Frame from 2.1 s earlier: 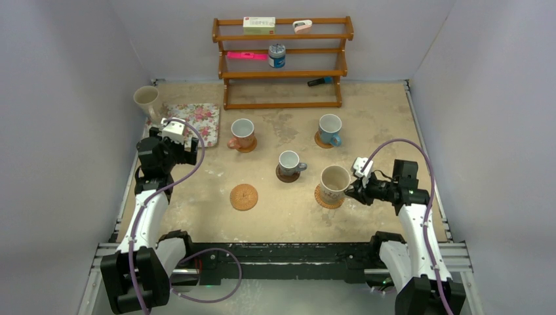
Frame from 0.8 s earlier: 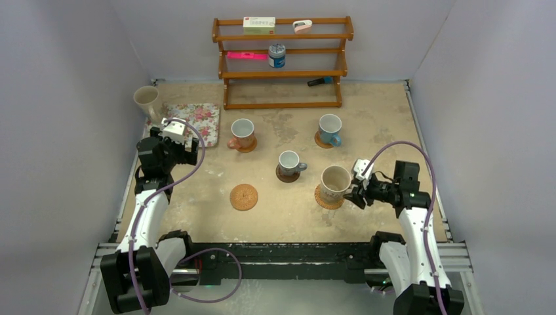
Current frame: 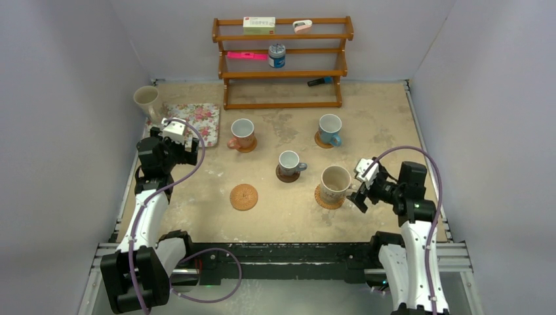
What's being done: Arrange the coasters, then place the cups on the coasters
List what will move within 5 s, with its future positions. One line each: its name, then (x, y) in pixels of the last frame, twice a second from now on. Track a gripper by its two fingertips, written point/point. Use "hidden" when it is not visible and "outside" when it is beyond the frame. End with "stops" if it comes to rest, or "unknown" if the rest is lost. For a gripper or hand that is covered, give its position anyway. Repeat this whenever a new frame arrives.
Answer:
tall cream mug: (150, 104) (150, 104) (150, 104) (150, 104) (150, 104) (150, 104) (150, 104) (150, 103) (150, 103) (154, 106) (164, 110)
robot's left gripper: (171, 139)/(197, 146) (164, 140)/(192, 146) (149, 133)/(176, 134) (140, 120)/(167, 118) (140, 111)/(165, 108) (141, 110)/(165, 108) (139, 111)/(158, 108) (143, 110)/(152, 109) (147, 110)/(152, 109) (149, 113)/(154, 113) (156, 116)/(161, 115)
robot's right gripper: (346, 196)/(359, 172) (357, 183)/(377, 163) (358, 177)/(380, 159) stops

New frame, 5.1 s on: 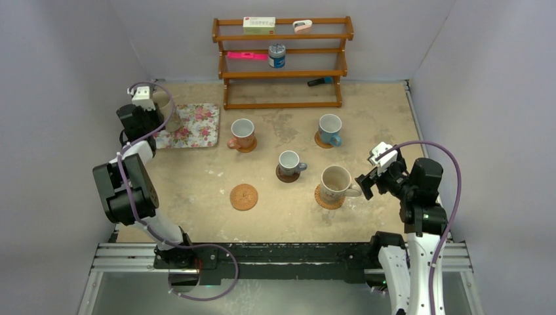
tall cream mug: (165, 111) (174, 112) (182, 115) (190, 121) (196, 123) (196, 120) (196, 119) stops
robot's left gripper: (157, 115)/(162, 115) (165, 115)/(170, 116) (176, 121)/(181, 123) (185, 128)/(189, 130) (186, 125)/(190, 127) (183, 121)/(193, 128) (181, 120)/(189, 126) (183, 121)/(189, 127) (187, 124)/(191, 127) stops

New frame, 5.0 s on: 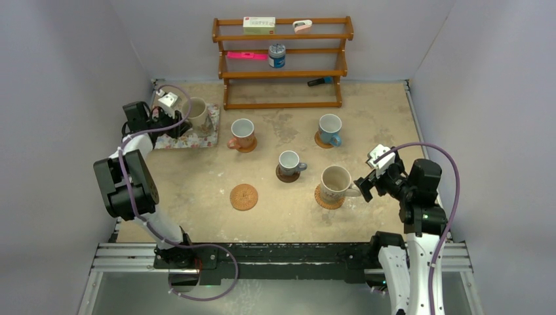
tall cream mug: (195, 115) (194, 113) (194, 114) (195, 120) (201, 128) (208, 144) (217, 155) (227, 166) (235, 176) (237, 182) (238, 185)
robot's left gripper: (188, 122)/(192, 124) (188, 123)/(192, 125) (185, 121)/(189, 123) (188, 129)/(192, 131) (192, 137)/(195, 140) (198, 150)/(201, 153) (208, 168)/(210, 172) (218, 175)/(220, 179) (223, 176)/(224, 181) (225, 182)/(226, 187) (227, 185)/(227, 189)

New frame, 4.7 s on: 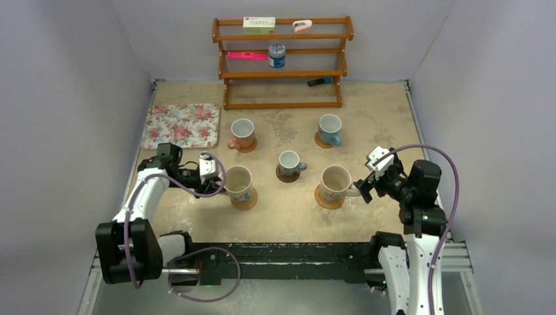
robot's left gripper: (226, 184)/(227, 189) (227, 184)/(228, 189) (228, 184)/(228, 189) (228, 184)/(228, 189) (228, 185)/(229, 190) (228, 184)/(229, 189) (229, 176)/(230, 194) (227, 169)/(229, 195) (215, 156)/(224, 181) (179, 142)/(200, 157) (163, 142)/(188, 153)

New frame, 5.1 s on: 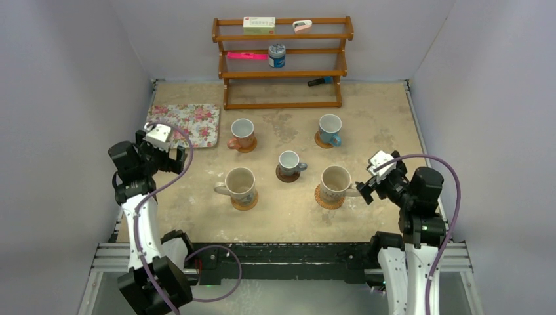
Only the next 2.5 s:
robot's right gripper: (356, 180)/(378, 160) (367, 168)/(395, 155) (372, 164)/(402, 154) (380, 158)/(412, 153) (385, 157)/(417, 154) (389, 154)/(423, 152)

